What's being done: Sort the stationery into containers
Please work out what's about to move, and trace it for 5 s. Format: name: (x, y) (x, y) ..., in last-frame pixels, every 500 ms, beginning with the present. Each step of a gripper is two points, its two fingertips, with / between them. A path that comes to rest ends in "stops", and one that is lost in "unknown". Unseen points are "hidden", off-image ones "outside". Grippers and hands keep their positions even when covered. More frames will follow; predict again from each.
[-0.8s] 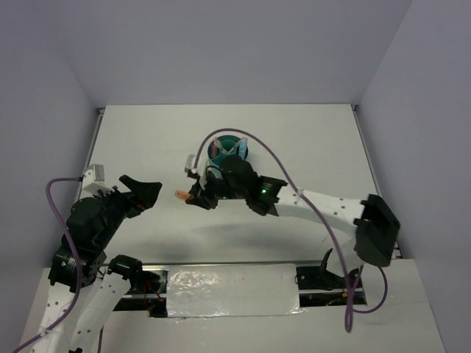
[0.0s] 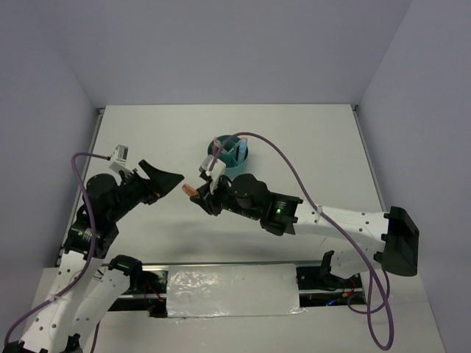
orange capsule-shaped highlighter: (192, 193) (185, 180) (191, 155) (205, 135) (211, 145) (214, 151) stops
robot's left gripper: (171, 182)/(183, 175) (188, 179)/(190, 179) (188, 151)/(190, 151) (204, 125)/(207, 125) (204, 131)/(212, 131) (194, 138)/(214, 135) (151, 155)/(177, 148) (144, 186)/(171, 185) (139, 187)/(166, 187) (133, 189)/(159, 191) (134, 190)/(160, 193)
robot's right gripper: (191, 197)/(195, 191) (184, 187)/(189, 181) (218, 184)/(241, 169) (258, 185)/(283, 174) (259, 188)/(283, 176) (246, 191)/(269, 179) (207, 198)/(228, 188) (199, 195)/(220, 187) (206, 196)/(219, 191) (218, 166)/(232, 163) (219, 157)/(233, 155)

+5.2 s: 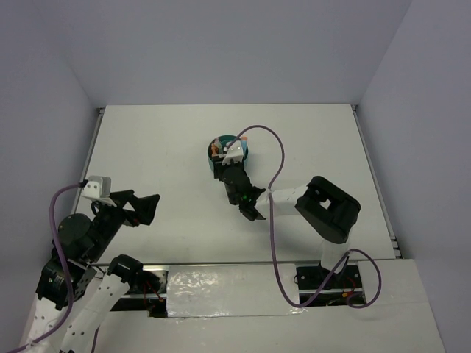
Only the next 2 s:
robot's left gripper: (134, 190)/(159, 194) (134, 189)/(159, 194) (134, 189)/(159, 194) (132, 185)/(159, 178) (103, 190)/(131, 178)
robot's right gripper: (218, 158)/(232, 156) (212, 162)/(235, 159) (211, 155)/(236, 152) (262, 157)/(290, 156) (312, 193)/(337, 194)

